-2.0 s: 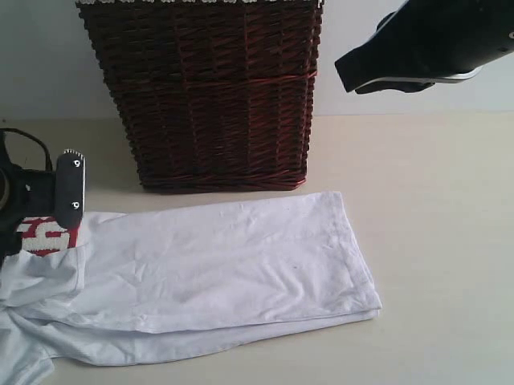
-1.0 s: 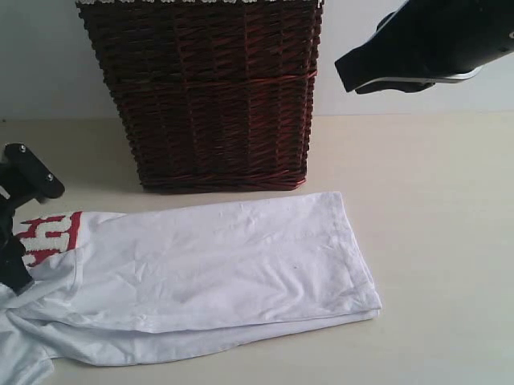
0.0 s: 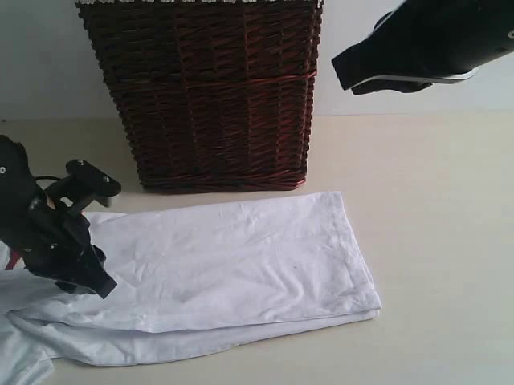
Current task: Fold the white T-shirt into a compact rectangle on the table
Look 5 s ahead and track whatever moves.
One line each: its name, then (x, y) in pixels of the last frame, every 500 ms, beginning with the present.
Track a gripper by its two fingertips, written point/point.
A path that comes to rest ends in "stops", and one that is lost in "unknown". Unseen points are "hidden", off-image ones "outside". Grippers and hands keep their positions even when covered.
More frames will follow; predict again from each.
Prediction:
white T-shirt: (177, 281) (177, 281) (177, 281) (175, 276) (175, 275) (175, 275) (175, 275) (175, 275) (176, 271) (178, 265) (177, 272)
robot's left gripper: (79, 272)/(101, 290) (71, 234)/(93, 255) outside/(2, 293) (16, 262)/(18, 265) outside/(20, 218) (2, 193)/(40, 211) outside/(19, 370) outside/(27, 372) outside (9, 270)/(11, 274) (25, 252)/(51, 289)

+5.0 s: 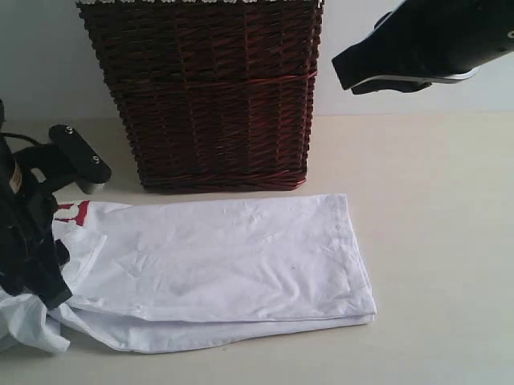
robot's left gripper: (25, 252)/(51, 289) outside outside outside outside outside/(2, 225) (20, 319)/(36, 356) outside outside (35, 228)/(35, 250) (42, 205)/(65, 234)

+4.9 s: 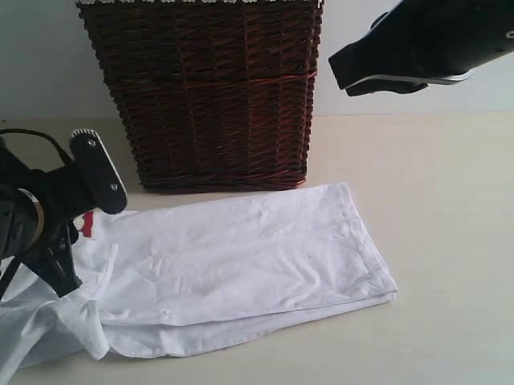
robot's left gripper: (44, 197)/(62, 228) (44, 354)/outside (51, 321)/(65, 367) (66, 336)/(68, 339) (77, 317)/(82, 325) (86, 283)/(87, 285) (77, 250)/(79, 252) (76, 300)/(95, 340) (81, 380)/outside (95, 359)/(110, 382) outside
robot's right gripper: (342, 88)/(349, 86) (341, 89)/(347, 86) (340, 89)/(346, 86) (340, 89)/(346, 86) (340, 89)/(346, 86) (339, 88)/(346, 85) (339, 87)/(345, 84) (335, 95)/(341, 92) stops

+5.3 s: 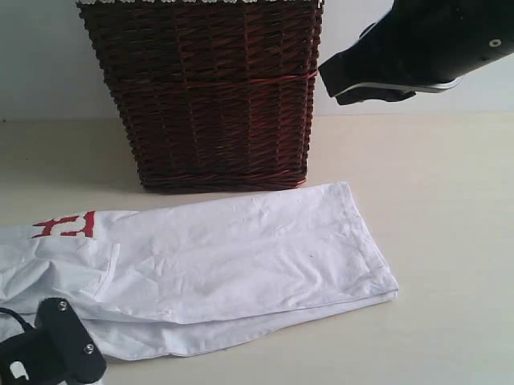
robot's left gripper: outside outside (55, 215)/(55, 220) (50, 184)/(56, 219) (11, 162)/(41, 186) outside (2, 242)/(32, 247) (88, 214)/(103, 227) (93, 217)/(90, 245) (104, 237)/(103, 243) (101, 187)/(103, 189)

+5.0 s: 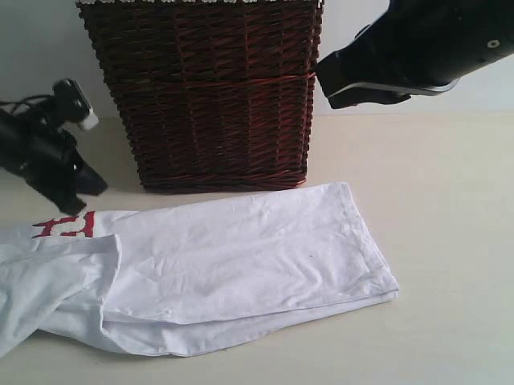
robot's left gripper: (101, 187)/(103, 189) outside outside/(28, 285) (20, 242)/(21, 243) (19, 237)/(21, 238) outside/(1, 197) outside outside outside outside outside
robot's right gripper: (326, 101)/(333, 99) (326, 103)/(333, 101) (326, 103)/(333, 101) (326, 103)/(333, 101) (325, 103)/(331, 101) (325, 103)/(331, 101) (325, 104)/(331, 102) (333, 114)/(336, 113) (322, 209)/(323, 209) (323, 243)/(323, 242) (333, 248)/(333, 247)

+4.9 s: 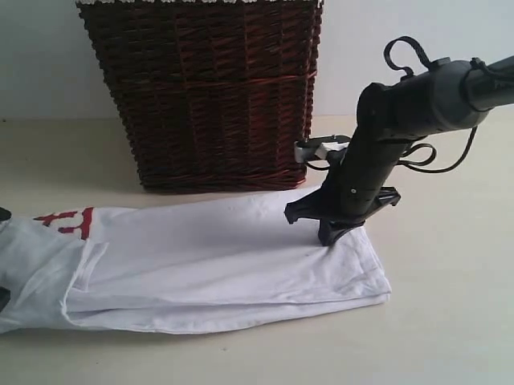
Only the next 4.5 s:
white T-shirt: (179, 264) (192, 264) (201, 267) (201, 267) (201, 267) (200, 266) (188, 257) (190, 248) (241, 255) (253, 270)
robot's left gripper: outside outside outside outside outside outside outside (58, 90)/(62, 87) (282, 137)/(286, 135) (319, 164)/(368, 157)
robot's right gripper: (331, 248)/(331, 248) (341, 252)/(342, 252) (350, 214)/(362, 211) (325, 151)/(369, 148) (323, 153)/(367, 150) (322, 153)/(366, 150) (338, 155)/(355, 154) (364, 115)/(368, 114) (386, 88)/(389, 88) (384, 95)/(389, 94)

